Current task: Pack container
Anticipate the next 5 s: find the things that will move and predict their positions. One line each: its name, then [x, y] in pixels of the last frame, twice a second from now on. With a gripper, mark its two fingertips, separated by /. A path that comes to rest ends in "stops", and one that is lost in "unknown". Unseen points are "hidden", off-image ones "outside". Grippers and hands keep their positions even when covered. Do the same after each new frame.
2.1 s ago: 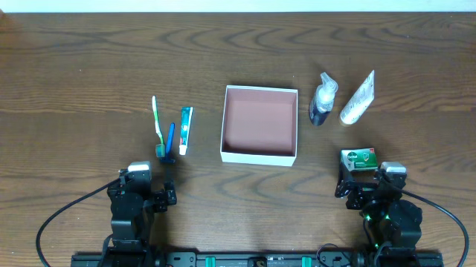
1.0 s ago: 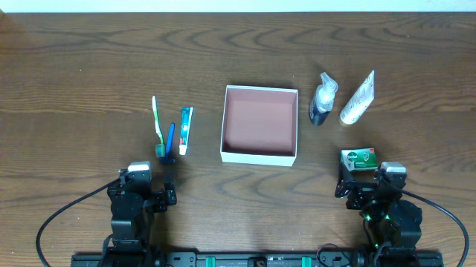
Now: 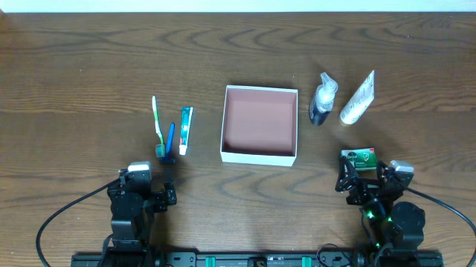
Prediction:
clear pump bottle with dark liquid: [323, 100] [323, 100] [323, 100] [323, 100] [323, 100] [323, 100] [324, 100] [324, 100] [324, 100] [322, 94] [317, 82]
right gripper: [343, 156]/[380, 161] [341, 137]/[361, 154] [331, 113]/[350, 132] [314, 90]/[345, 95] [311, 90]/[338, 91] [315, 93]/[334, 93] [317, 94]/[333, 95] [317, 95]/[333, 96] [317, 96]/[332, 98] [315, 92]/[331, 93] [310, 82]/[327, 84]

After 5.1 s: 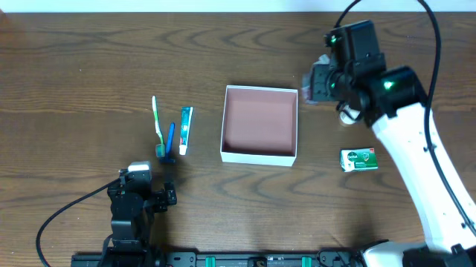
clear pump bottle with dark liquid: [316, 79] [280, 94] [244, 109] stops
white lotion tube: [358, 100] [358, 100] [358, 100] [358, 100] [358, 100] [358, 100] [358, 100] [358, 100] [357, 100] [342, 98] [319, 95]
right gripper: [309, 80]/[326, 82] [272, 94]/[289, 95] [235, 108]/[252, 108] [233, 107]/[254, 107] [231, 108]/[257, 108] [306, 90]/[335, 95] [356, 89]/[382, 99] [358, 88]/[375, 97] [356, 89]/[369, 95] [342, 89]/[352, 94] [319, 87]/[329, 92]

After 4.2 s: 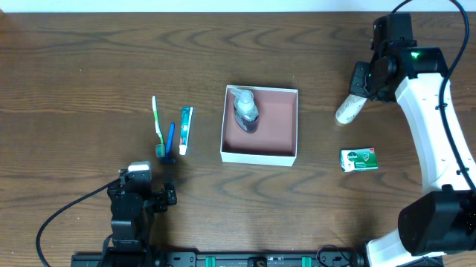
white lotion tube: [356, 99] [333, 97] [310, 94] [290, 95] [281, 100] stops
right gripper: [356, 90]/[366, 95] [333, 88]/[343, 93] [310, 87]/[320, 92] [288, 87]/[298, 90] [275, 85]/[291, 87] [332, 90]/[357, 97] [358, 111]/[384, 121] [343, 141]/[371, 165] [342, 145]/[363, 172] [346, 142]/[363, 166] [348, 143]/[365, 162]

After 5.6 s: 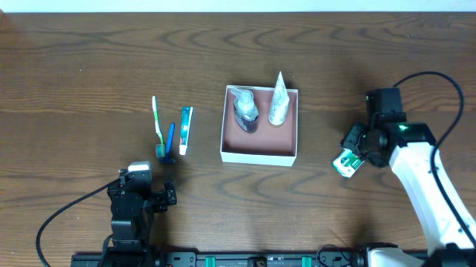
green soap box: [350, 160] [347, 159] [346, 159] [334, 131] [286, 136] [278, 136] [273, 138] stops
right gripper: [346, 145]/[365, 161] [333, 151]/[358, 165] [334, 152]/[356, 165] [324, 128]/[346, 133] [276, 139]/[297, 143] [268, 139]/[288, 143] [263, 139]/[284, 143] [260, 137]/[284, 142] [275, 130]/[300, 136] [328, 119]/[351, 129] [348, 115]/[370, 127]

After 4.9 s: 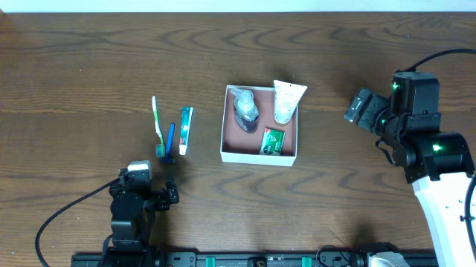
green and white toothbrush: [158, 127] [158, 127] [158, 127] [158, 127] [158, 127] [156, 128] [154, 130] [167, 126] [210, 128] [259, 137] [264, 140]
left gripper: [125, 171]/[170, 171] [128, 139]/[173, 139] [133, 122]/[171, 122] [142, 122]/[167, 120] [151, 123]/[161, 122] [152, 124]/[159, 123] [151, 124]/[157, 124] [163, 121]/[170, 122] [209, 125]/[213, 128] [261, 135]/[261, 140] [252, 131]/[255, 142]

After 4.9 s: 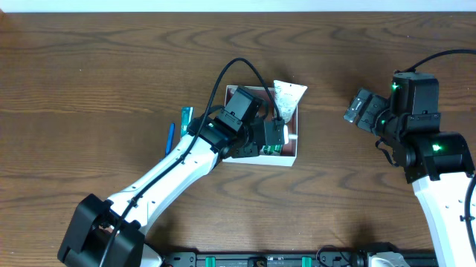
green and white toothbrush: [265, 139] [262, 144] [260, 148] stops
blue disposable razor: [170, 143] [170, 143] [170, 143] [170, 143] [168, 145] [165, 148] hidden hidden hidden [255, 135] [255, 135]
left gripper: [264, 132]/[264, 143] [203, 128]/[219, 136] [155, 127]/[182, 132] [160, 135]/[177, 136] [165, 138]/[172, 139] [174, 136]/[180, 138] [217, 132]/[220, 137] [257, 134]/[259, 142] [233, 126]/[242, 138] [170, 125]/[190, 130] [175, 133]/[193, 136]

